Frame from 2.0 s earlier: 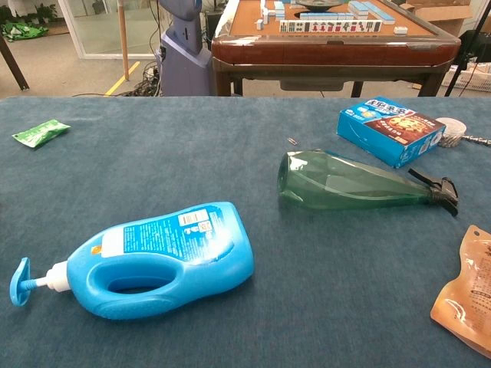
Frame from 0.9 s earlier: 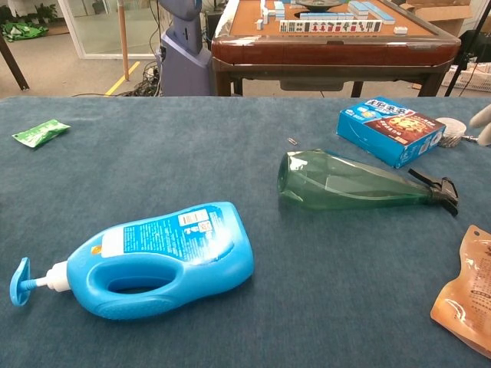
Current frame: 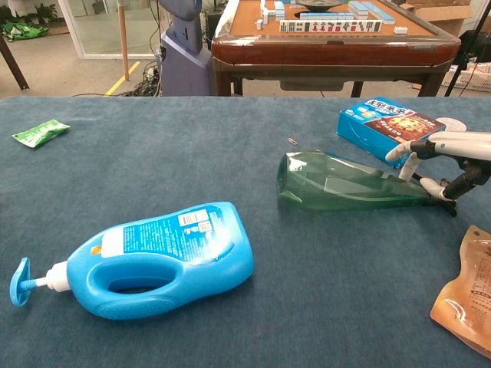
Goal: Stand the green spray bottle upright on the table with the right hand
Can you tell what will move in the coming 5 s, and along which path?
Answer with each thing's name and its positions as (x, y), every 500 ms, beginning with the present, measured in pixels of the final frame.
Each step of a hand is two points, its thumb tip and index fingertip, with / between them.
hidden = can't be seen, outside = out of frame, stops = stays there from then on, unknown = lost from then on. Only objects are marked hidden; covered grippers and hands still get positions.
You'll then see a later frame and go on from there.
green spray bottle: (357, 184) (351, 205) (352, 204) (352, 203) (356, 199) (372, 182) (375, 177) (377, 176) (377, 176) (377, 176) (371, 176)
right robot hand: (422, 181)/(387, 158) (423, 202)/(383, 157) (369, 200)/(308, 128) (290, 206)/(229, 136) (276, 207)/(225, 143) (305, 175)/(265, 113) (347, 143)/(300, 78) (404, 144)/(341, 86) (450, 164)/(367, 129) (436, 184)/(354, 158) (428, 195)/(344, 176)

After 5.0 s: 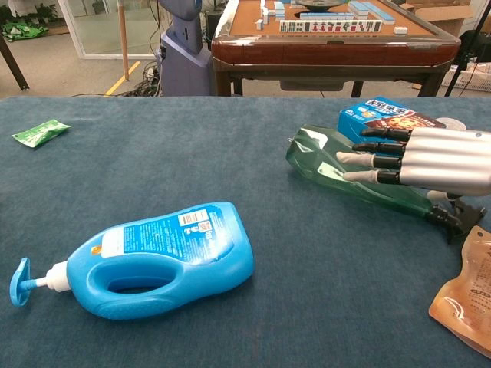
green spray bottle: (371, 176) (341, 171) (323, 171) (315, 170) (304, 173) (288, 178) (291, 177) (297, 176) (298, 128) (344, 101) (370, 100)
right robot hand: (428, 195)/(344, 176) (393, 187)/(314, 157) (373, 173)/(299, 131) (374, 179)/(300, 140) (339, 203)/(260, 177) (313, 205)/(236, 171) (312, 209)/(275, 192) (305, 203)/(278, 190) (305, 143)/(285, 113) (345, 109)/(328, 78) (376, 89)/(359, 65)

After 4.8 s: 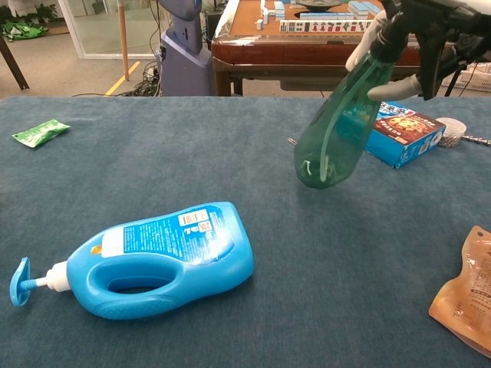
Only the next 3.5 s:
green spray bottle: (367, 97) (375, 103) (369, 115) (360, 126) (344, 123) stops
right robot hand: (369, 94)/(351, 67) (386, 81)/(371, 61) (382, 87)/(371, 67) (368, 105)/(352, 84) (369, 110)/(352, 77) (390, 113)/(363, 63) (441, 110)/(407, 44) outside

